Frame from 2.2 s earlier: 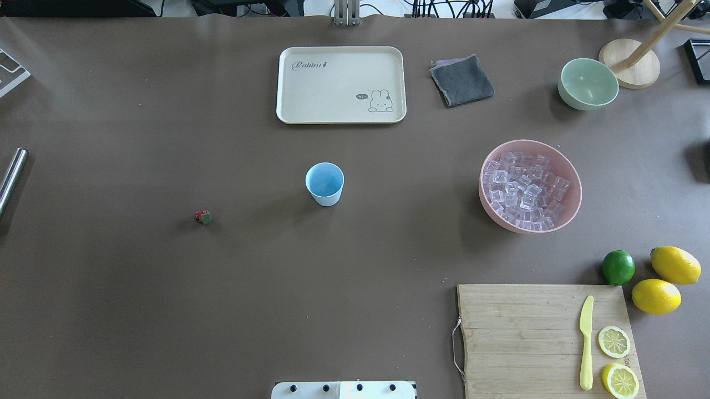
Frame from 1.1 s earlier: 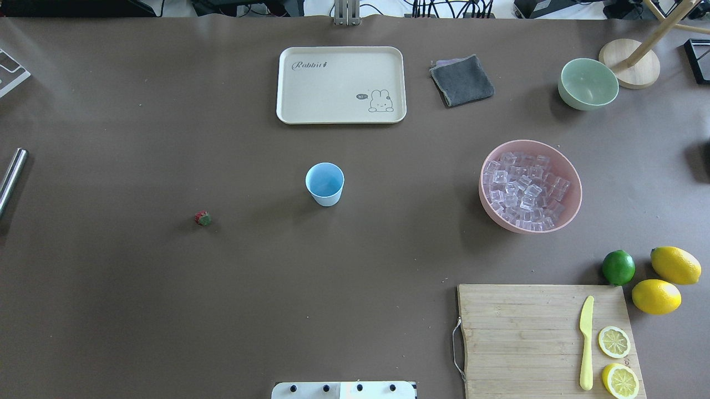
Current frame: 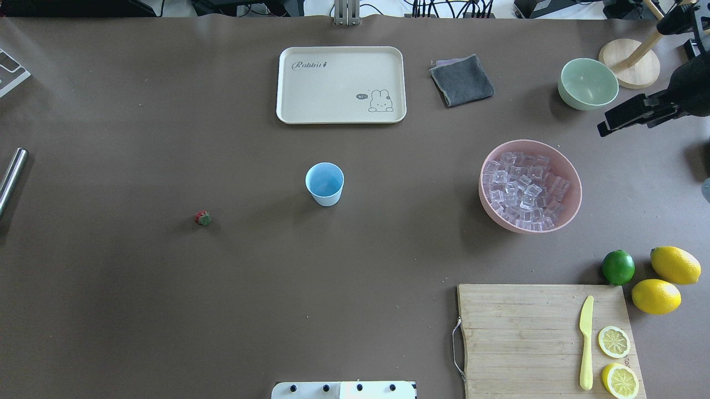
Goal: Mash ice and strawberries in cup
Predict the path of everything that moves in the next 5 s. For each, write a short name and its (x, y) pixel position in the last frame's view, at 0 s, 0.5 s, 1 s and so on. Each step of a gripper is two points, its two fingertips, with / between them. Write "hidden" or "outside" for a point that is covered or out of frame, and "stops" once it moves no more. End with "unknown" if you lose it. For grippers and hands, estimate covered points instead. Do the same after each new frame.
clear ice cube: (529, 197) (529, 197) (529, 197) (529, 197) (529, 197) (529, 197) (529, 197) (529, 197) (529, 197) (529, 196) (511, 180)
robot's right gripper: (601, 131)/(646, 123) (546, 152)/(589, 143) (529, 176)/(570, 167) (515, 182)/(549, 175) (515, 188)/(545, 181) (518, 190)/(547, 184) (518, 194)/(543, 187) (523, 196)/(546, 190) (523, 196)/(543, 190) (528, 194)/(538, 191) (518, 175)/(528, 173)

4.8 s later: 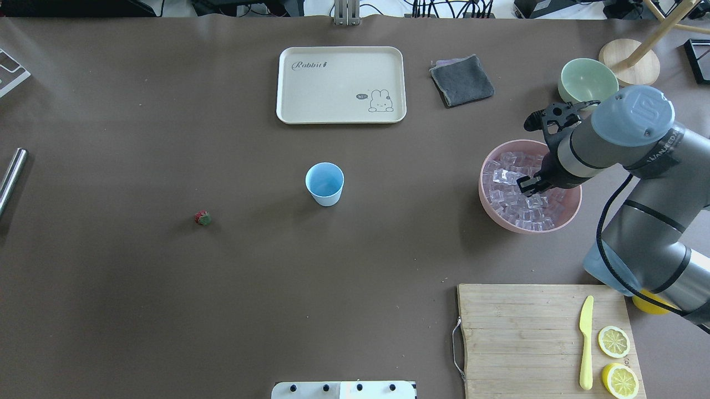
clear ice cube: (529, 194) (488, 161) (418, 165) (346, 172) (331, 174) (322, 181) (323, 190) stops
robot's right gripper: (528, 187)/(537, 184) (490, 160)/(501, 157) (428, 157)/(440, 156) (350, 166)/(361, 166) (321, 167)/(332, 169) (318, 168)/(336, 169) (314, 164)/(352, 167) (415, 158)/(452, 157) (521, 176)/(559, 173) (527, 194)/(557, 190) (528, 198)/(555, 193)

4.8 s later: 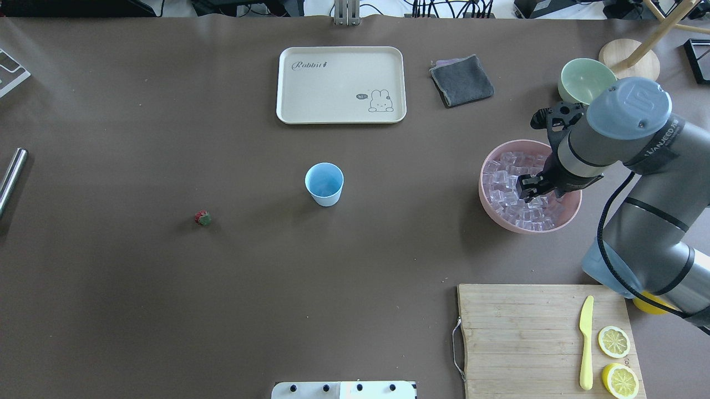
clear ice cube: (527, 204) (527, 204) (527, 204) (527, 204) (516, 201) (450, 181) (385, 162) (328, 159) (326, 163) (326, 171) (326, 179)
robot's right gripper: (526, 197)/(555, 193) (530, 198)/(552, 195) (529, 201)/(551, 197) (530, 202)/(543, 200) (524, 192)/(535, 191) (512, 167)/(523, 165) (402, 155)/(414, 155) (320, 155)/(332, 156) (320, 158)/(336, 160) (319, 160)/(363, 164) (429, 176)/(475, 174)

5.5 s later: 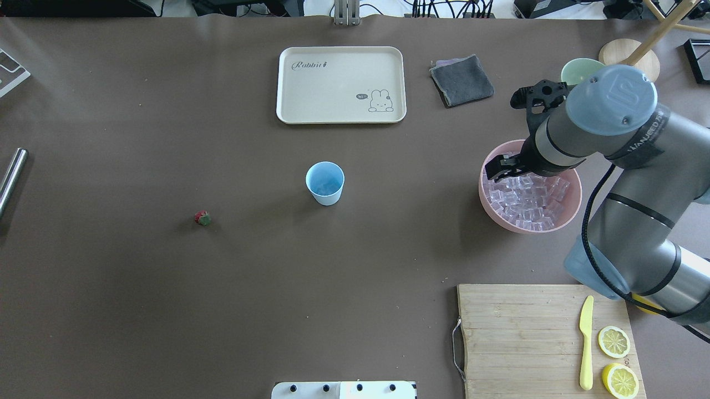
robot's right gripper: (507, 175)/(552, 169) (507, 169)/(548, 164) (504, 170)/(545, 165) (495, 175)/(535, 171) (500, 177)/(529, 174) (514, 172)/(514, 172) (522, 171)/(522, 171) (535, 182)/(560, 177) (546, 190)/(578, 178) (556, 191)/(581, 178) (560, 191)/(585, 177)

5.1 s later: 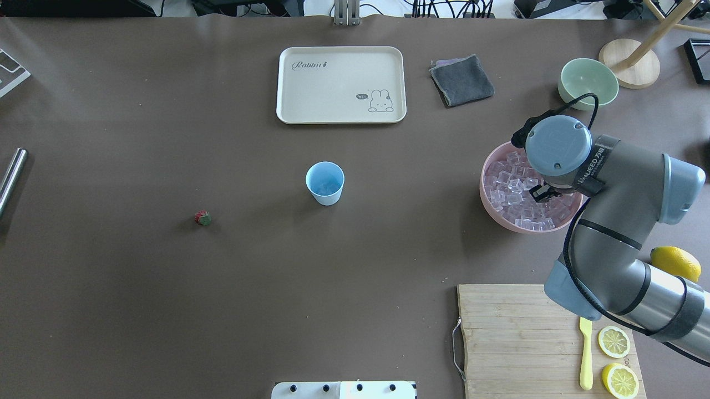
robot's right gripper: (560, 192)/(585, 177) (559, 193)/(582, 179) (561, 191)/(577, 182) (563, 187)/(578, 178) (561, 183)/(578, 173) (556, 184)/(578, 172) (553, 179)/(574, 167) (530, 172)/(567, 155) (512, 174)/(553, 159) (512, 174)/(550, 161) (527, 171)/(535, 168)

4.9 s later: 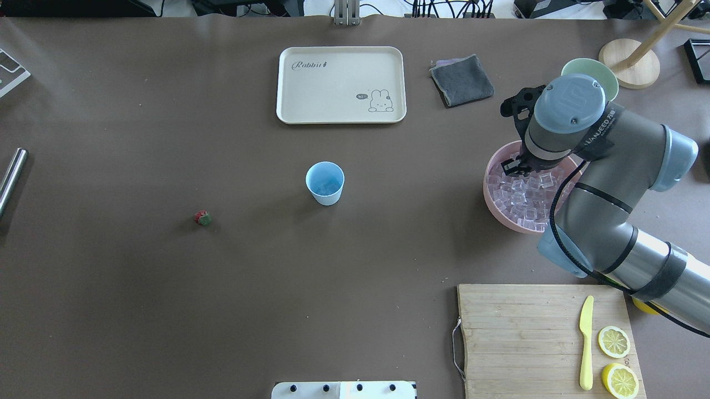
robot's right gripper: (524, 172)/(538, 167) (532, 166)/(532, 166) (544, 168)/(556, 164) (537, 174)/(575, 162) (536, 180)/(573, 168) (543, 181)/(566, 173) (547, 181)/(562, 176) (546, 178)/(554, 175) (544, 178)/(555, 174) (530, 194)/(565, 179) (534, 195)/(563, 181)

